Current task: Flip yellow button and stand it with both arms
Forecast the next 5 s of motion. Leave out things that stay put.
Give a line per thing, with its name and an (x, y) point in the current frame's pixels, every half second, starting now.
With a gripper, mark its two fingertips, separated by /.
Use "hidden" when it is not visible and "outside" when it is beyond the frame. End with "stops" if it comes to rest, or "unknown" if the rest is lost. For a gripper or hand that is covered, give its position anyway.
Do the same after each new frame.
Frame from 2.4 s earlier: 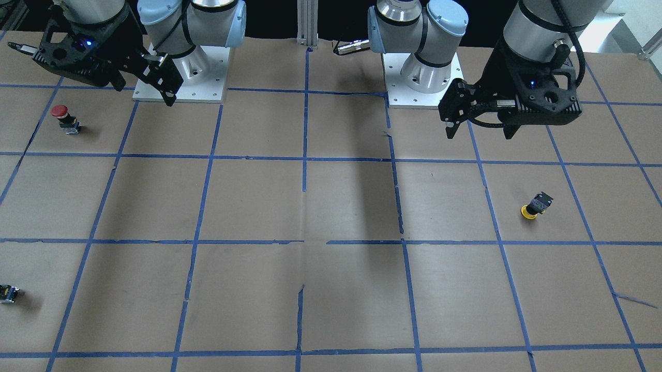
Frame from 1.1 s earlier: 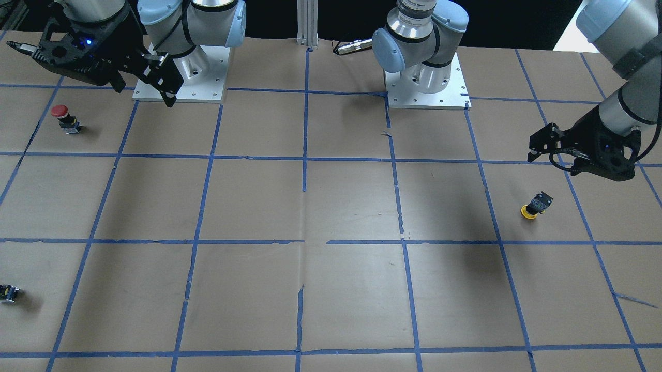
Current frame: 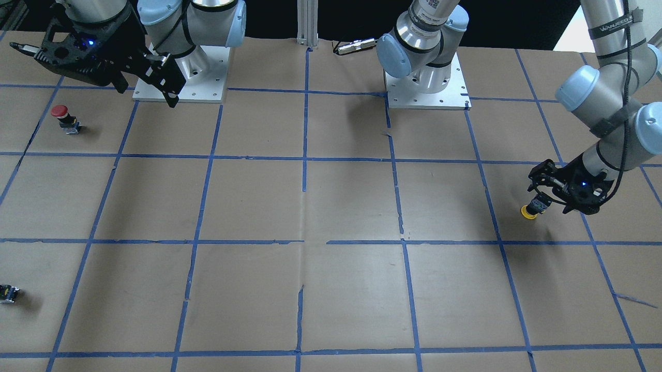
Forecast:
yellow push button: (536, 206) (536, 206) (532, 202) (527, 199) (437, 161) (341, 122) (310, 92) (280, 62) (250, 32) (247, 21) (246, 16)
robot's left gripper: (559, 210)/(528, 191) (554, 210)/(528, 194) (551, 207)/(537, 199) (541, 199)/(526, 189) (481, 184)/(466, 171) (361, 126)/(348, 108) (292, 69)/(282, 46) (270, 48)/(266, 22) (263, 43)/(260, 16) (262, 35)/(260, 6) (262, 31)/(259, 2)
robot's right gripper: (173, 104)/(128, 91) (173, 103)/(128, 90) (174, 103)/(129, 91) (174, 103)/(129, 90) (174, 102)/(129, 90) (174, 106)/(129, 93) (192, 114)/(161, 95) (177, 107)/(172, 80) (193, 61)/(199, 33) (200, 43)/(211, 14) (209, 38)/(222, 7)

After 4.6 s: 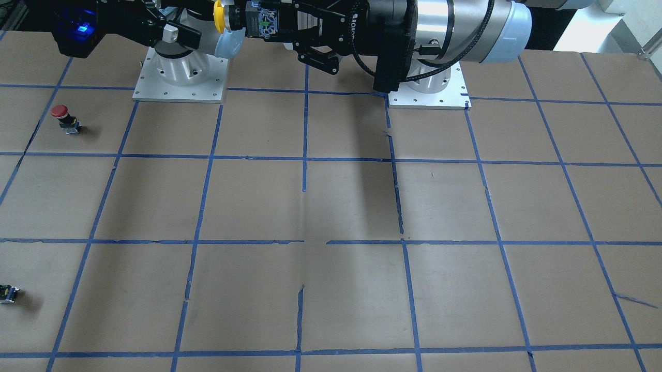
yellow push button: (247, 20) (246, 15) (245, 12) (245, 12) (245, 12) (238, 18) (214, 39) (168, 79) (125, 107) (86, 131) (57, 158)
robot's left gripper: (262, 34)/(260, 5) (262, 30)/(259, 0) (262, 25)/outside (262, 26)/outside (262, 26)/outside (272, 41)/outside (286, 68)/(270, 14) (345, 134)/(308, 103) (432, 191)/(386, 185) (468, 172)/(419, 167) (467, 156)/(419, 151)
robot's right gripper: (200, 43)/(213, 14) (212, 37)/(224, 7) (217, 31)/(228, 1) (221, 26)/outside (229, 22)/(234, 8) (226, 22)/(231, 8) (193, 55)/(198, 43) (157, 89)/(152, 82) (118, 106)/(101, 106) (78, 139)/(58, 145) (49, 158)/(30, 168)

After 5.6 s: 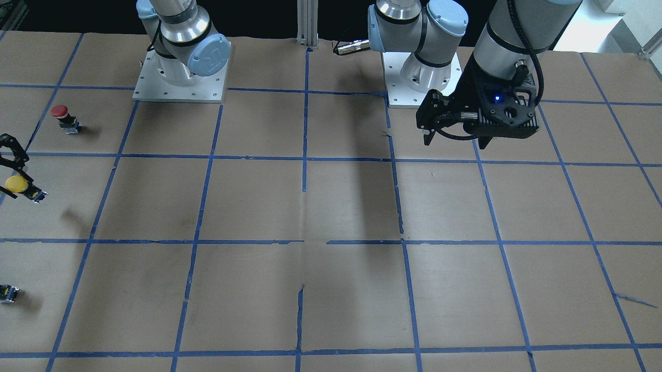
yellow push button: (25, 189) (28, 191) (30, 193) (35, 192) (41, 190) (43, 192) stops
robot's right gripper: (34, 178)/(19, 192) (36, 181)/(24, 195) (37, 181)/(27, 196) (40, 182)/(30, 197) (47, 178)/(38, 193) (50, 171)/(37, 193) (38, 159)/(13, 192) (17, 134)/outside (74, 125)/(25, 143) (151, 99)/(103, 101) (178, 85)/(133, 81)

